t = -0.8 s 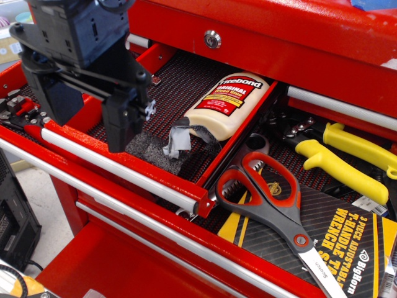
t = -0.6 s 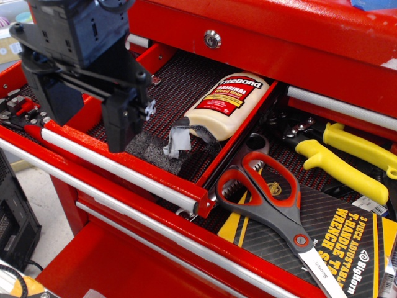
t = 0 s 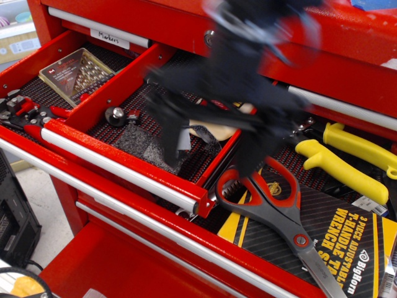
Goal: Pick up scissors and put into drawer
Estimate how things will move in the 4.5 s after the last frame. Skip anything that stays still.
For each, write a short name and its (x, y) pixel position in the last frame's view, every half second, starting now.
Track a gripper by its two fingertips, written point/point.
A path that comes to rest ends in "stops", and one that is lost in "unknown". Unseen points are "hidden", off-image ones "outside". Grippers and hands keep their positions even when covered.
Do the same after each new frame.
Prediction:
red and grey scissors: (279, 213) (279, 213) (279, 213) (279, 213) (290, 221) (299, 225) (294, 206) (243, 154) (191, 102) (162, 103)
black robot gripper: (171, 164)/(246, 175) (242, 207)/(306, 202) (272, 236)/(334, 229) (277, 257)/(337, 247) (293, 271)/(334, 262) (309, 277)/(333, 271) (302, 257)/(328, 252) (243, 190)/(269, 187) (184, 123)/(211, 122) (140, 121)/(187, 118)

